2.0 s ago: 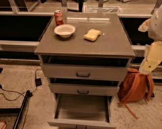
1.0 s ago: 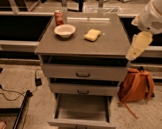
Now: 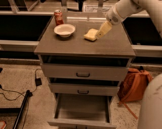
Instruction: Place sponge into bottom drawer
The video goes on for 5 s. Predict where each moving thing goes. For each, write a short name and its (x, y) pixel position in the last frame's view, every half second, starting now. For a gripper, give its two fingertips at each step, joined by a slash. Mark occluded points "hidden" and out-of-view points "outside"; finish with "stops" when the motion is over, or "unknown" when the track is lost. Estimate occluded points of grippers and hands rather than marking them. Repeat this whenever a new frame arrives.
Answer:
yellow sponge: (92, 35) (92, 35) (92, 35) (92, 35) (91, 35) (96, 29) (103, 22) (106, 27) (105, 35) (99, 54) (95, 71)
robot gripper with yellow fingers: (97, 38)/(105, 16) (92, 38)/(100, 19) (88, 39)/(96, 24) (86, 40)/(93, 28) (86, 39)/(89, 32) (91, 35)/(94, 26) (98, 28)/(101, 18) (101, 34)/(104, 22) (100, 42)/(103, 30) (94, 62)/(97, 48) (91, 79)/(93, 64)

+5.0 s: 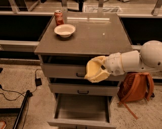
yellow sponge: (95, 71) (92, 79) (90, 86) (89, 93) (87, 99) (87, 105) (87, 110) (89, 109) (91, 109) (90, 109) (89, 108)
robot gripper with yellow fingers: (91, 79)/(93, 64) (88, 87)/(90, 72) (87, 94)/(89, 79) (86, 100)/(88, 86) (85, 107)/(86, 93) (85, 112)/(86, 99) (85, 117)/(86, 105) (87, 116)/(88, 104) (89, 114)/(90, 104) (87, 114)/(89, 104) (86, 114)/(88, 104)

